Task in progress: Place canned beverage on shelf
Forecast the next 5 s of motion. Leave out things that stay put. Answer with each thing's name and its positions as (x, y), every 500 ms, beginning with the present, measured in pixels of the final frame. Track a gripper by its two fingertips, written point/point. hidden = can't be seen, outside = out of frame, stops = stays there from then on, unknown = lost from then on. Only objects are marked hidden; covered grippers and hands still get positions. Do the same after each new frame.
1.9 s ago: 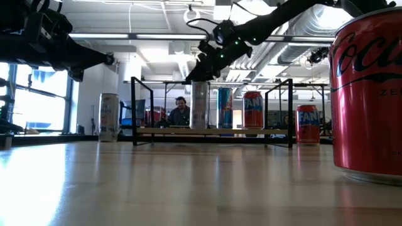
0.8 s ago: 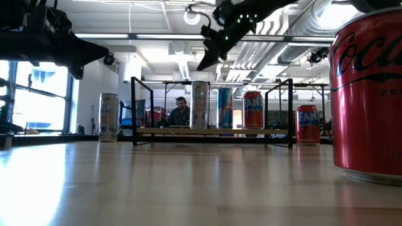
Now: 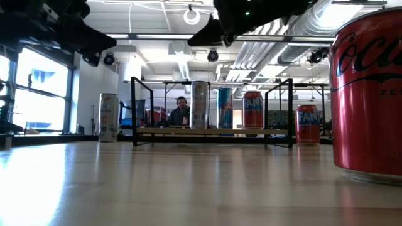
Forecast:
robot's left gripper: (116, 37)/(116, 37) (132, 23)/(132, 23) (139, 29)/(139, 29) (139, 33)/(139, 33) (138, 38)/(138, 38) (138, 38)/(138, 38) (138, 38)/(138, 38) (137, 41)/(137, 41) stops
robot's right gripper: (190, 44)/(190, 44) (232, 22)/(232, 22) outside/(307, 6) (376, 9)/(350, 35) (374, 11)/(350, 42) (371, 11)/(347, 41) outside/(365, 23) (379, 11)/(358, 47) (372, 21)/(352, 47) outside outside

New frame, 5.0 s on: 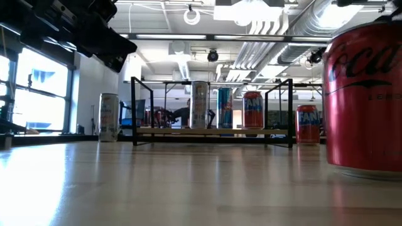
red Coca-Cola Zero can: (365, 101) (276, 105) (264, 109) (251, 112) (249, 112) (248, 113) (245, 113) (232, 107) (200, 79) (169, 67) (164, 98)
robot's left gripper: (137, 41)/(137, 41) (128, 37)/(128, 37) (133, 60)/(133, 60) (135, 69)/(135, 69) (134, 65)/(134, 65) (133, 64)/(133, 64) (133, 64)/(133, 64) (132, 65)/(132, 65) (119, 25)/(119, 25) (114, 17)/(114, 17) (106, 10)/(106, 10)
robot's right gripper: outside (322, 109)/(322, 109) (274, 79)/(274, 79) (236, 68)/(236, 68) (261, 46)/(261, 47) (246, 57)/(248, 71) (241, 63)/(243, 77) (228, 72)/(230, 82) (194, 39)/(195, 50) (163, 35)/(166, 42) (156, 77)/(159, 80)

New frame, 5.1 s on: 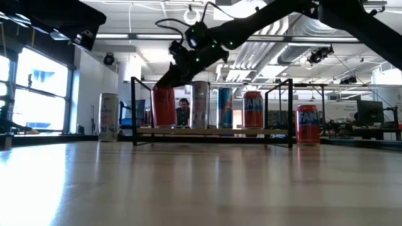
robot's right gripper: (157, 84)/(160, 87) (157, 86)/(162, 89) (154, 63)/(158, 67) (152, 91)/(153, 91) (160, 96)/(160, 96) (154, 80)/(154, 80) (166, 83)/(166, 83) (167, 82)/(167, 82) (168, 84)/(168, 84) (165, 87)/(165, 87) (166, 90)/(166, 90)

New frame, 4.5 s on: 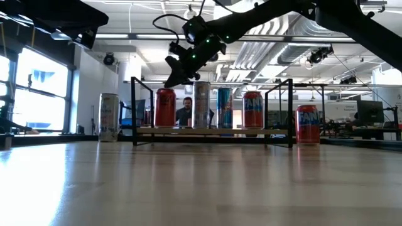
robot's left gripper: (107, 10)/(107, 10) (108, 9)/(108, 9) (108, 9)/(108, 9) (108, 9)/(108, 9) (107, 11)/(107, 11) (106, 14)/(106, 14) (113, 19)/(113, 19) (121, 25)/(121, 25) stops
robot's right gripper: (165, 87)/(165, 87) (166, 90)/(166, 90) (171, 91)/(171, 91) (172, 90)/(172, 90) (166, 64)/(166, 64) (156, 69)/(156, 69) (208, 61)/(208, 61) (271, 38)/(271, 38) (309, 49)/(309, 49) (308, 60)/(311, 61) (295, 97)/(313, 98)

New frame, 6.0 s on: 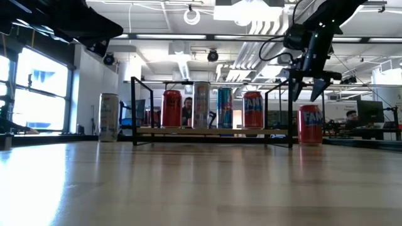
orange Fanta can: (310, 125) (311, 125) (312, 125) (306, 103) (288, 50) (261, 44) (254, 85) (253, 99) (254, 105) stops
robot's right gripper: (294, 101)/(310, 101) (297, 110)/(312, 109) (298, 114)/(311, 113) (300, 98)/(314, 98) (284, 39)/(300, 42) (248, 30)/(262, 35) (244, 75)/(258, 75) (242, 88)/(257, 86) (241, 97)/(256, 95) (239, 99)/(256, 96) (244, 85)/(256, 81)

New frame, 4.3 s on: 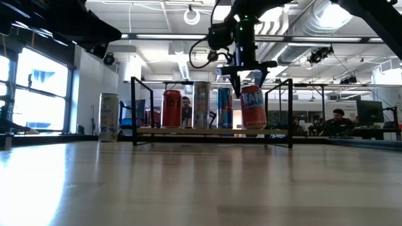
robot's right gripper: (239, 98)/(256, 95) (242, 96)/(257, 91) (245, 81)/(247, 80) (248, 82)/(248, 82) (248, 86)/(248, 86) (255, 91)/(255, 91) (257, 82)/(257, 82) (260, 84)/(260, 84) (259, 86)/(259, 86) (256, 84)/(256, 84) (226, 65)/(226, 65)

